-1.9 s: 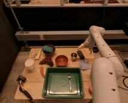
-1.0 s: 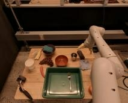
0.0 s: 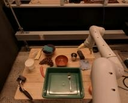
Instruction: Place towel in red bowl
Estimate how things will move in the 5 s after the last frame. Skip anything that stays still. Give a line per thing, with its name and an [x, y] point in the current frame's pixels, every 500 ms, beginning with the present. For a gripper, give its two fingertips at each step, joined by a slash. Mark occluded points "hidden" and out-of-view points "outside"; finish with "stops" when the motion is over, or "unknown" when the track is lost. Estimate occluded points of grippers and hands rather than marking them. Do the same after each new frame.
robot's right gripper: [89, 54]/[78, 50] [89, 54]/[78, 50] [90, 53]/[79, 50] [92, 54]/[80, 53] [92, 54]/[80, 53] [92, 54]/[80, 54] [92, 58]/[79, 57] [92, 60]/[79, 60] [92, 61]/[80, 61] [93, 63]/[81, 61] [92, 63]/[81, 61]

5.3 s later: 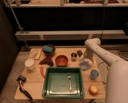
small blue-grey towel: [85, 65] [85, 65] [85, 65] [84, 65] [84, 65] [84, 64] [86, 59] [84, 53] [74, 50] [67, 51] [65, 53]
robot's right gripper: [91, 62]/[80, 61] [90, 63]/[79, 62] [90, 64]/[79, 63] [88, 64]/[80, 63] [85, 64]/[84, 64] [85, 63]/[85, 63] [88, 57]/[87, 57] [87, 51]/[86, 51] [75, 47]/[74, 47] [66, 49]/[65, 49] [65, 50]/[64, 50]

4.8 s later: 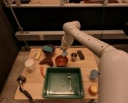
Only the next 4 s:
small blue-grey towel: [65, 53] [65, 54] [62, 59] stops
robot's right gripper: [65, 50]/[64, 50] [65, 51]/[65, 51] [62, 57]/[61, 57] [62, 58]/[61, 58] [62, 58]/[61, 58] [62, 58]/[61, 58] [63, 57]/[58, 58] [65, 56]/[56, 58] [65, 56]/[56, 58]

